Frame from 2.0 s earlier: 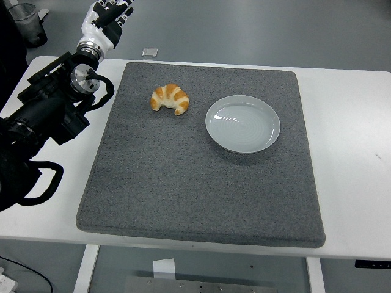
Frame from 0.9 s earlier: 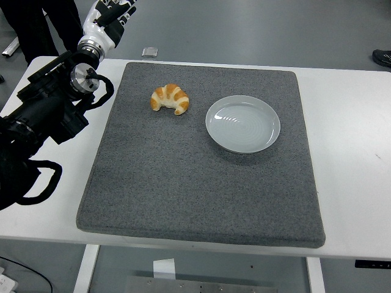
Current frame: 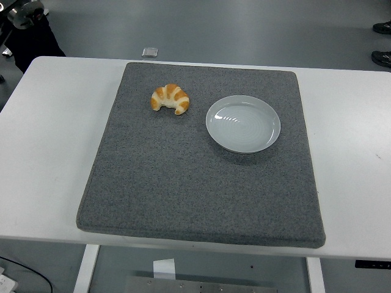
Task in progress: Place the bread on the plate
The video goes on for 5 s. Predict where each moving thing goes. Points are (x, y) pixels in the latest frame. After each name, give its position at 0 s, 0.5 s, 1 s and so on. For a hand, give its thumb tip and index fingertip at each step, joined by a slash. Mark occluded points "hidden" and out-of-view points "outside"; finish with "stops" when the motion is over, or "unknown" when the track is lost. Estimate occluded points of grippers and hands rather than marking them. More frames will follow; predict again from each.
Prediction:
golden croissant: (170, 99) (170, 99) (170, 99) (170, 99) (170, 99) (170, 99) (170, 99) (168, 100) (166, 98) (168, 89) (185, 52)
white and black robot hand: outside (148, 81)/(175, 40) (159, 101)/(190, 65) (158, 101)/(188, 67) (160, 107)/(189, 74) (164, 113)/(190, 84) (166, 115)/(189, 91) (169, 111)/(185, 98) (167, 108)/(182, 96) (170, 99)/(184, 86) (188, 62)/(203, 48)

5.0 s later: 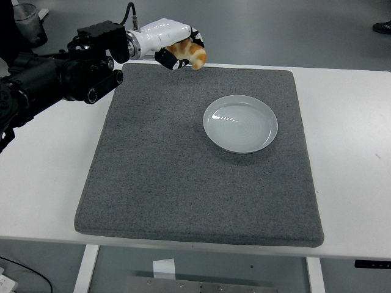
golden croissant: (185, 52) (207, 35) (233, 60) (239, 89) (229, 104) (224, 111) (226, 117) (224, 120) (222, 121) stops
white and black robot hand: (188, 62)/(203, 48) (210, 45)/(228, 30) (234, 70)/(255, 58) (240, 97)/(261, 88) (229, 112)/(249, 104) (224, 118)/(243, 110) (225, 124)/(244, 115) (224, 127)/(242, 118) (222, 129)/(240, 119) (216, 133)/(245, 114) (222, 129)/(257, 99)

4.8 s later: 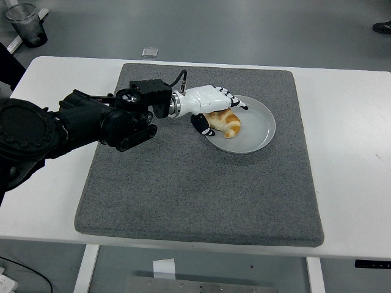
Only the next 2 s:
white and black robot hand: (214, 135)/(247, 109) (230, 123)/(268, 89) (253, 69)/(275, 13) (222, 26)/(203, 0) (163, 17)/(141, 7)

